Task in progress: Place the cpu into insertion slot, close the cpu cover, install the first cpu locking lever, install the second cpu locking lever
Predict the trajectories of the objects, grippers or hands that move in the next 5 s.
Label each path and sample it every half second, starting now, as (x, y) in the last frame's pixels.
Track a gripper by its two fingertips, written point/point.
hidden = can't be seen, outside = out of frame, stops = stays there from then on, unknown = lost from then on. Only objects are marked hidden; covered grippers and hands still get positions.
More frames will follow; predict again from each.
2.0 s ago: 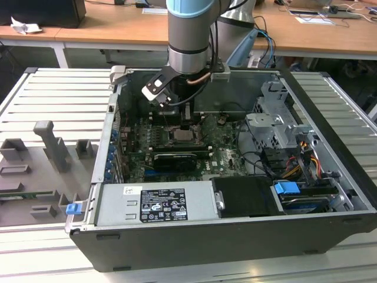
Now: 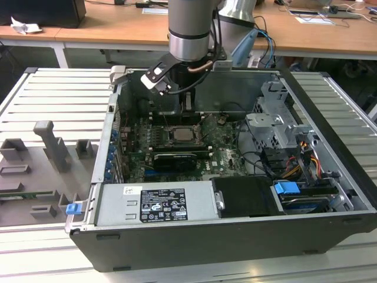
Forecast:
gripper: (186, 123)/(186, 123) (186, 121)/(186, 121) (186, 118)/(186, 118) (186, 115)/(186, 115) (187, 111)/(187, 111) (187, 108)/(187, 108) (188, 104)/(188, 104) (190, 103)/(190, 103) (195, 105)/(194, 104) stops

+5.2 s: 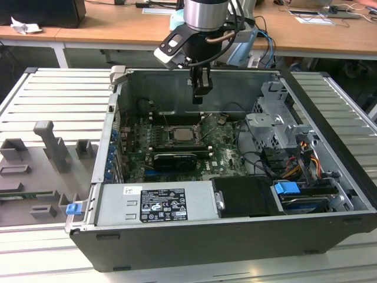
gripper: (197, 105)/(197, 104) (199, 105)/(199, 104) (203, 105)/(203, 105) (204, 105)/(204, 105) (204, 106)/(204, 106) (204, 106)/(204, 106) (204, 107)/(204, 107) (204, 108)/(204, 108) (205, 109)/(205, 109) (207, 113)/(206, 113) (209, 115)/(209, 115)

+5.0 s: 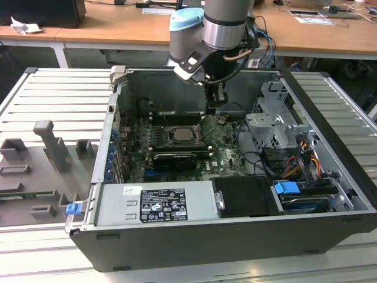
gripper: (209, 115)/(209, 115) (215, 116)/(215, 116) (219, 117)/(219, 117) (220, 118)/(220, 118) (220, 119)/(220, 119) (222, 121)/(222, 121) (222, 123)/(222, 123) (221, 124)/(221, 123) (219, 124)/(219, 123) (218, 124)/(218, 123) (216, 123)/(215, 123)

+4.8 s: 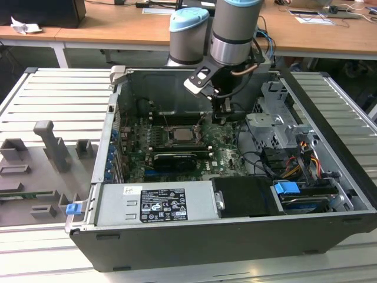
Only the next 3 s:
metal CPU socket cover: (199, 125) (197, 125) (195, 126) (192, 128) (189, 130) (186, 132) (183, 134)
gripper: (216, 124)/(216, 123) (214, 123)/(214, 123) (209, 124)/(209, 123) (206, 124)/(206, 124) (199, 126)/(198, 126) (189, 126)/(189, 126) (181, 126)/(181, 126)

